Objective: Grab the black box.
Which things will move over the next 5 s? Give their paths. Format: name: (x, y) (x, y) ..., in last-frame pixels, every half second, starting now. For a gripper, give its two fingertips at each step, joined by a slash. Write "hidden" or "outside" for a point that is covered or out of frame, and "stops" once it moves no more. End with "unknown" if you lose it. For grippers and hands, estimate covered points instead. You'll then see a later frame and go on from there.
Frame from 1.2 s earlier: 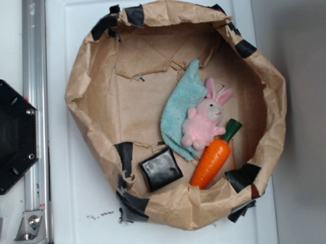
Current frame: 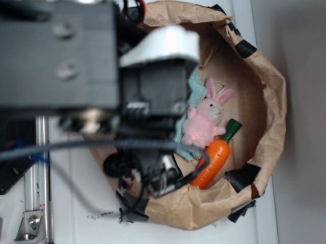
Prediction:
black robot gripper: (127, 127)/(172, 117) (131, 124)/(171, 114) (130, 123)/(169, 114) (134, 135)/(171, 126) (140, 158)/(175, 150) (148, 138)/(182, 128) (152, 124)/(185, 112) (149, 160)/(180, 153) (151, 166)/(181, 163) (153, 167)/(183, 166) (143, 167)/(174, 165)

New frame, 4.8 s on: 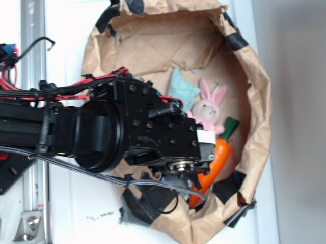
black box: hidden (132, 173) (131, 173) (131, 173) (131, 173) (131, 173) (130, 173) hidden (139, 158) (139, 124) (130, 100)
black robot gripper: (147, 171)/(176, 169) (138, 162)/(171, 159) (140, 127)/(175, 122) (138, 120)/(174, 113) (136, 154)/(169, 135) (130, 164)/(160, 145) (125, 172)/(151, 154) (130, 166)/(153, 151) (133, 150)/(156, 136) (134, 118)/(158, 104) (125, 97)/(151, 84)

